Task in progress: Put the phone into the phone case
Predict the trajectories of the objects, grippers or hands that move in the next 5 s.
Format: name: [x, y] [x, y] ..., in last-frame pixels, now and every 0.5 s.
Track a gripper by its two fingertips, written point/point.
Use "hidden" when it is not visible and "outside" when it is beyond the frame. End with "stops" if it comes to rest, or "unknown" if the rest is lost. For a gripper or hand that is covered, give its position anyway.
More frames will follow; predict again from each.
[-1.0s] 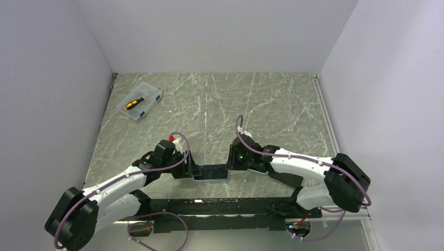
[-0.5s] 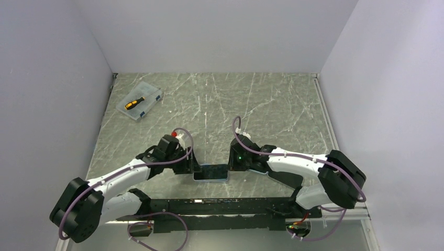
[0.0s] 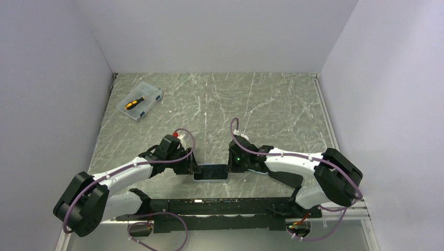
robot's left gripper: [193, 172]/[200, 171] [193, 173]/[200, 172] [194, 173]/[200, 172] [192, 174]/[201, 174] [191, 170]/[200, 170] [197, 170]/[204, 170] [202, 169]/[203, 169] [201, 169]/[201, 169] [193, 171]/[194, 171] [181, 150]/[193, 150] [163, 138]/[183, 141]
robot's right gripper: [226, 170]/[228, 170] [227, 171]/[227, 171] [227, 172]/[227, 172] [227, 171]/[227, 171] [223, 167]/[223, 167] [225, 167]/[225, 167] [221, 167]/[222, 167] [209, 169]/[209, 169] [212, 172]/[212, 172] [220, 155]/[234, 151] [238, 143]/[259, 138]

